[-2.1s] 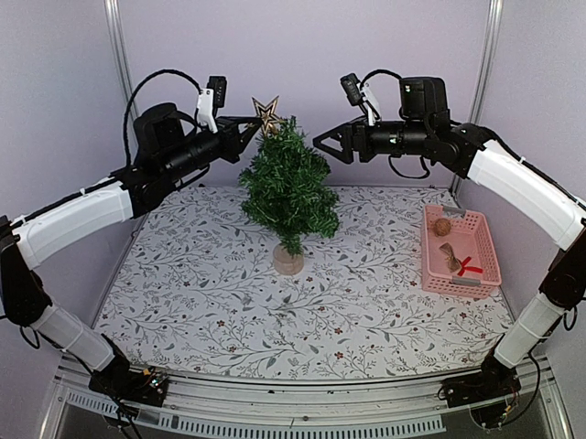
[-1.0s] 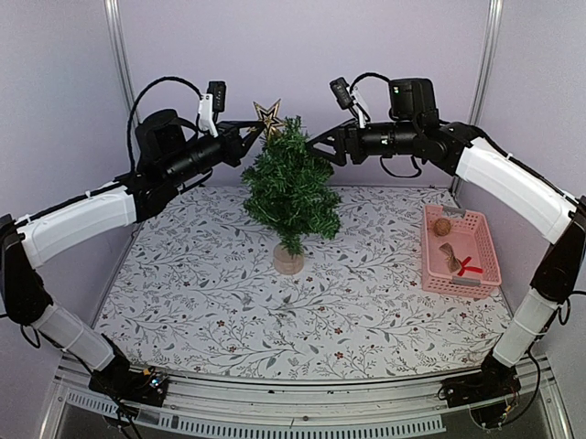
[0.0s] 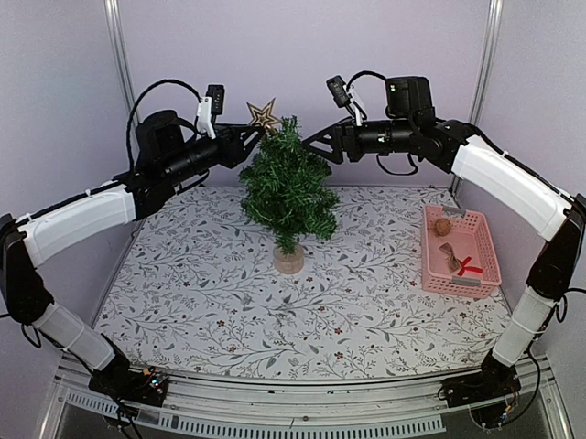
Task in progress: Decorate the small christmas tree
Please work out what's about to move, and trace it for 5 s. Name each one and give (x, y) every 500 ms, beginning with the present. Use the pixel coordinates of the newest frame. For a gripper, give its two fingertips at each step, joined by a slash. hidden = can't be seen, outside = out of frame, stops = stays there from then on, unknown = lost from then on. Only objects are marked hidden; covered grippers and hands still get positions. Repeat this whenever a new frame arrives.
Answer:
robot's left gripper: (253, 128)/(262, 130) (224, 133)/(241, 135) (196, 173)/(212, 170) (204, 227)/(217, 221) (230, 251)/(241, 245) (255, 249)/(264, 243) (267, 251)/(273, 247) (274, 250)/(277, 248) (269, 250)/(275, 246) (235, 229)/(243, 223) (219, 217)/(232, 211)
robot's right gripper: (304, 146)/(316, 138) (311, 144)/(326, 137) (374, 149)/(388, 153) (376, 185)/(386, 192) (347, 220)/(356, 226) (319, 239)/(325, 244) (305, 246)/(309, 250) (302, 251)/(305, 254) (310, 250)/(315, 254) (359, 198)/(365, 205) (440, 187)/(454, 196)

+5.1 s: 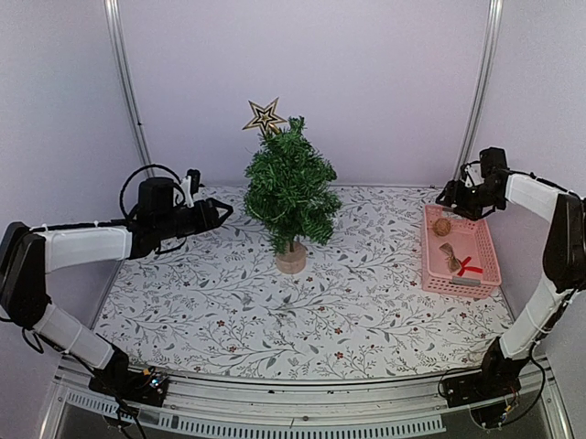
brown twine ball ornament: (442, 227) (442, 227) (441, 227) (441, 227) (443, 207) (422, 200) (379, 227) (353, 242) (344, 244) stops
robot's left gripper: (218, 215)/(231, 210) (215, 214)/(230, 209) (215, 212)/(229, 207) (214, 214)/(228, 209) (205, 204)/(220, 200) (191, 196)/(201, 202) (288, 241)/(296, 256) (325, 239)/(334, 255) (330, 249)/(332, 252) (318, 250)/(318, 250) (307, 247)/(315, 258)
robot's right gripper: (436, 201)/(454, 211) (438, 222)/(456, 228) (438, 224)/(454, 230) (434, 225)/(445, 230) (441, 201)/(451, 207) (407, 203)/(410, 208) (372, 232)/(371, 237) (346, 246)/(346, 249) stops

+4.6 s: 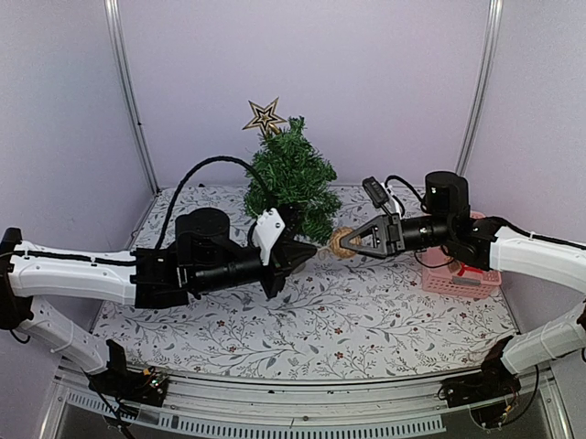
brown twine ball ornament: (344, 242) (344, 239) (345, 239) (347, 237) (347, 236) (346, 226) (335, 231) (322, 244) (321, 245) (317, 242) (317, 261)
robot's left gripper: (315, 251)/(315, 251) (301, 251)/(311, 266) (311, 251)/(320, 266) (318, 250)/(318, 250) (307, 244)/(307, 244) (301, 263)/(308, 280) (280, 250)/(285, 263) (295, 260)/(298, 273) (301, 266)/(302, 268) (286, 249)/(286, 249) (284, 262)/(284, 263)
robot's right gripper: (342, 243)/(343, 246) (342, 240)/(343, 243) (343, 240)/(343, 243) (344, 236)/(344, 239) (345, 235)/(349, 239) (344, 229)/(346, 231) (334, 234)/(333, 232) (320, 251)/(319, 246) (320, 251)/(318, 247) (313, 249)/(317, 246) (310, 262)/(316, 260)

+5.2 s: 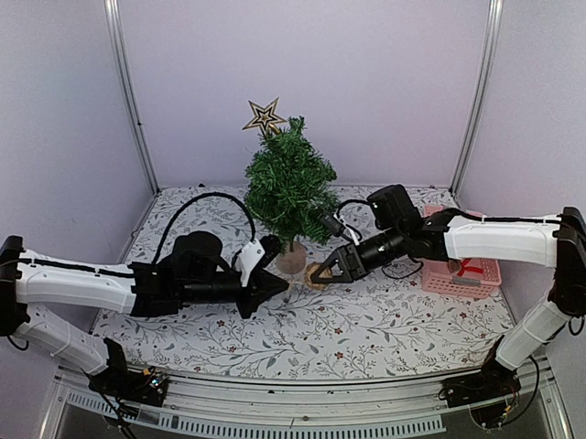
brown twine ball ornament: (318, 276) (319, 303) (319, 315) (317, 324) (316, 326) (313, 325) (310, 327) (309, 326) (303, 326) (294, 331) (292, 332)
robot's left gripper: (287, 285)/(287, 286) (292, 312)/(292, 312) (299, 325)/(299, 325) (301, 321)/(301, 321) (304, 318)/(304, 318) (305, 316)/(305, 316) (302, 318)/(302, 318) (302, 316)/(302, 317) (293, 318)/(293, 318) (286, 310)/(291, 323) (273, 311)/(277, 329)
robot's right gripper: (313, 280)/(319, 278) (313, 308)/(320, 305) (321, 321)/(333, 316) (320, 317)/(325, 309) (309, 325)/(313, 317) (306, 324)/(309, 318) (309, 322)/(311, 312) (303, 321)/(305, 316) (306, 318)/(306, 318) (305, 320)/(305, 320) (300, 325)/(300, 325)

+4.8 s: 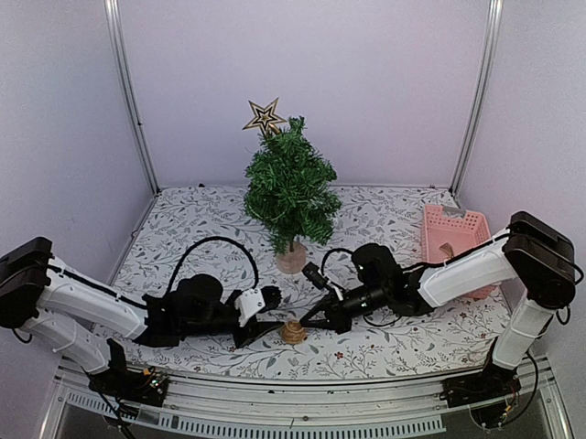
robot's left gripper: (277, 308)/(283, 325) (275, 307)/(278, 327) (285, 319)/(284, 338) (291, 324)/(291, 331) (293, 326)/(293, 326) (290, 326)/(289, 339) (292, 319)/(291, 336) (297, 328)/(297, 329) (294, 322)/(294, 322) (287, 317)/(287, 317) (285, 313)/(285, 313)
robot's right gripper: (302, 323)/(302, 323) (301, 330)/(301, 330) (300, 332)/(300, 332) (300, 332)/(300, 332) (303, 327)/(303, 327) (303, 325)/(303, 325) (303, 326)/(303, 326) (303, 326)/(303, 326) (304, 328)/(306, 322) (312, 323)/(317, 309) (299, 332)/(303, 315)

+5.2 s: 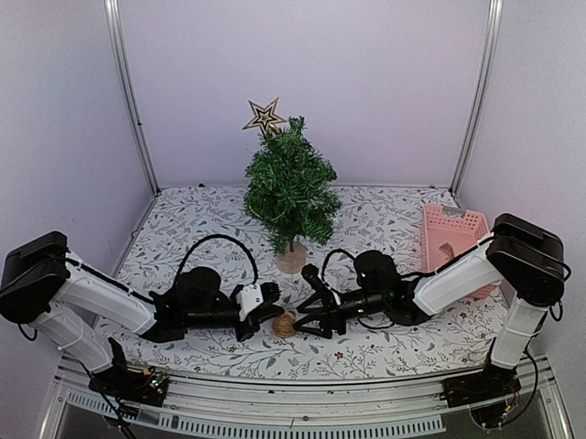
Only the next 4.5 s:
brown twine ball ornament: (285, 325) (283, 322) (282, 320) (279, 320) (273, 317) (273, 316) (272, 316) (273, 316) (270, 313) (268, 310)
robot's left gripper: (282, 311)/(283, 311) (277, 306)/(277, 306) (276, 303)/(276, 303) (272, 302)/(272, 302) (270, 300)/(274, 316) (274, 296)/(276, 312) (277, 305)/(277, 306) (271, 302)/(271, 302) (267, 293)/(267, 293) (264, 292)/(264, 292)
robot's right gripper: (294, 327)/(298, 311) (286, 321)/(290, 306) (281, 313)/(283, 307) (285, 313)/(286, 313) (282, 307)/(282, 307) (283, 312)/(283, 312) (283, 313)/(283, 313) (283, 308)/(283, 307) (286, 318)/(291, 306) (275, 307)/(280, 301)

